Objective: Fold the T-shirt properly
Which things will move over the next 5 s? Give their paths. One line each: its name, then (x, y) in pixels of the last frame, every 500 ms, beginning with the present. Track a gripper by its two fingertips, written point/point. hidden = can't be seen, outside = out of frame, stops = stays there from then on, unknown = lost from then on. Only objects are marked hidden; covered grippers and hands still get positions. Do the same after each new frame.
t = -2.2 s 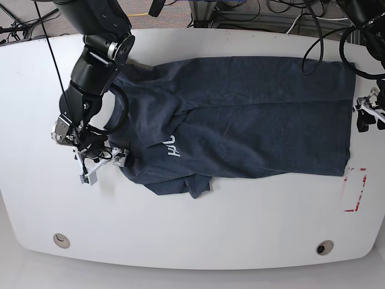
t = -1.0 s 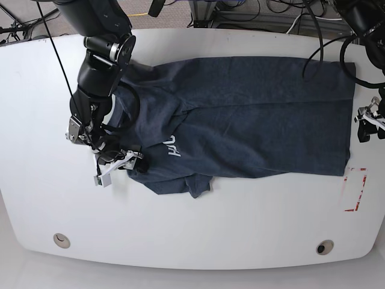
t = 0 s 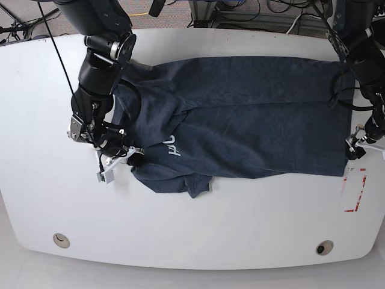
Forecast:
navy blue T-shirt: (232, 120) (232, 120) (232, 120) (232, 120) (225, 133) (222, 170) (232, 242) (229, 253) (215, 202) (209, 162) (208, 147)
robot's left gripper: (370, 150)/(353, 162) (356, 156)/(338, 168) (342, 164)/(334, 169) (337, 165)/(337, 165) (347, 169)/(347, 169) (355, 213)/(354, 213) outside/(384, 287) outside (350, 226)/(349, 226) (352, 146)/(351, 146) (351, 108)/(350, 108)
robot's right gripper: (137, 162)/(136, 162) (138, 163)/(136, 162) (137, 163)/(136, 162) (137, 163)/(136, 162) (118, 168)/(117, 167) (96, 212)/(94, 212) outside outside (80, 205)/(78, 206) (82, 138)/(80, 138) (91, 100)/(90, 101)

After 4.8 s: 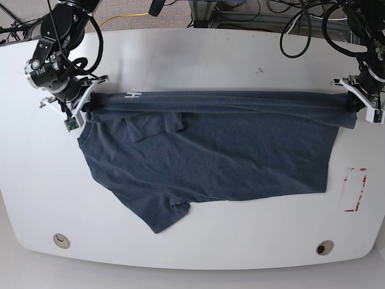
navy blue T-shirt: (208, 149) (209, 144) (209, 139) stops
robot's left gripper: (353, 115)/(352, 115) (348, 99)/(347, 99) (349, 98)/(342, 98) (357, 104)/(340, 103) (369, 128)/(352, 127) (369, 125)/(353, 124) stops
robot's right gripper: (89, 110)/(87, 111) (95, 97)/(94, 97) (101, 98)/(94, 99) (103, 98)/(70, 108) (128, 121)/(95, 134) (157, 123)/(128, 141) (155, 127)/(134, 138) (153, 130)/(135, 140) (141, 134)/(140, 135) (140, 140)/(139, 141) (138, 163)/(137, 163)

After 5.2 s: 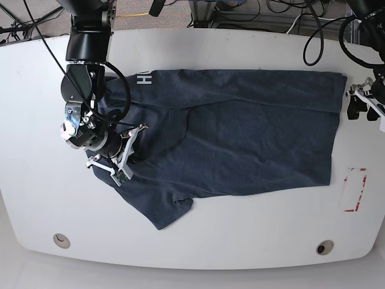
navy blue T-shirt: (209, 137) (209, 137) (209, 137) (209, 137) (208, 138) (207, 138) (206, 138) (206, 137) (207, 132) (209, 120) (214, 110)
robot's left gripper: (369, 124)/(352, 123) (360, 121)/(343, 119) (328, 115)/(314, 113) (328, 104)/(325, 103) (327, 107)/(325, 107) (326, 108)/(324, 108) (326, 101)/(324, 100) (326, 99)/(324, 99) (329, 97)/(326, 96) (335, 82)/(332, 81) (345, 72)/(334, 69)
robot's right gripper: (138, 163)/(138, 163) (136, 154)/(113, 165) (133, 114)/(115, 123) (135, 100)/(135, 100) (112, 93)/(112, 93) (85, 90)/(85, 90) (88, 87)/(69, 93) (102, 83)/(83, 86) (95, 83)/(93, 83) (93, 65)/(91, 65) (96, 56)/(82, 60)

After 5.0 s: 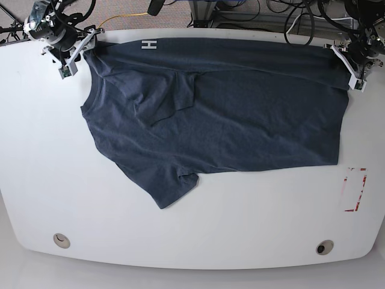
robot's left gripper: (345, 72)/(334, 69) (350, 75)/(334, 69) (349, 92)/(333, 86) (351, 101)/(334, 95) (353, 111)/(335, 105) (354, 117)/(332, 110) (356, 127)/(334, 121) (356, 148)/(337, 152) (348, 152)/(328, 161) (343, 157)/(328, 164) (328, 160)/(328, 160)
robot's right gripper: (96, 56)/(82, 60) (99, 63)/(71, 71) (100, 93)/(72, 100) (112, 135)/(96, 140) (103, 166)/(83, 168) (116, 158)/(98, 158) (121, 158)/(115, 158) (119, 157)/(117, 157) (119, 157)/(117, 157) (119, 157)/(117, 157) (115, 161)/(115, 161)

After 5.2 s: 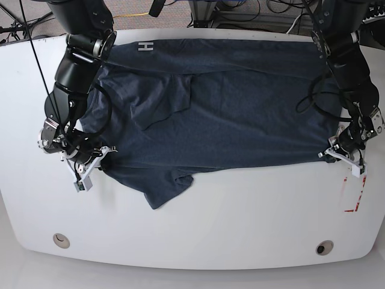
navy blue T-shirt: (212, 110) (209, 109) (209, 95) (209, 83) (210, 74) (210, 73) (210, 73) (208, 84) (205, 102) (208, 102) (211, 100)
robot's left gripper: (332, 163)/(332, 163) (333, 166)/(332, 166) (335, 142)/(334, 142) (330, 113)/(329, 112) (335, 99)/(328, 97) (340, 110)/(323, 104) (328, 95)/(321, 93) (330, 104)/(324, 103) (324, 125)/(318, 124) (324, 122)/(318, 122) (324, 118)/(318, 117)
robot's right gripper: (108, 168)/(107, 168) (93, 161)/(92, 162) (86, 133)/(84, 134) (87, 97)/(86, 97) (97, 81)/(82, 85) (101, 93)/(75, 97) (109, 91)/(107, 92) (101, 95)/(98, 96) (81, 108)/(77, 109) (100, 141)/(77, 144) (130, 146)/(111, 149)

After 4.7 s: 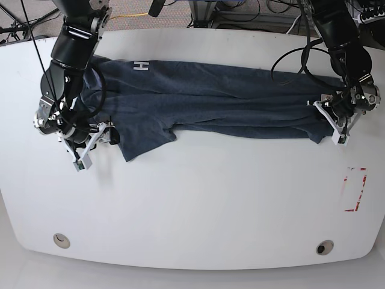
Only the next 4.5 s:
robot's left gripper: (325, 121)/(319, 120) (324, 118)/(318, 117) (324, 117)/(318, 116) (324, 117)/(318, 116) (324, 116)/(318, 115) (324, 115)/(318, 114) (324, 115)/(319, 114) (330, 123)/(316, 120) (354, 119)/(333, 120) (348, 108)/(330, 111)
robot's right gripper: (116, 145)/(96, 149) (141, 147)/(122, 150) (138, 148)/(138, 148) (119, 148)/(119, 148) (102, 109)/(102, 110) (115, 88)/(97, 92) (113, 92)/(96, 96) (130, 91)/(123, 93) (128, 94)/(121, 95) (128, 93)/(121, 95)

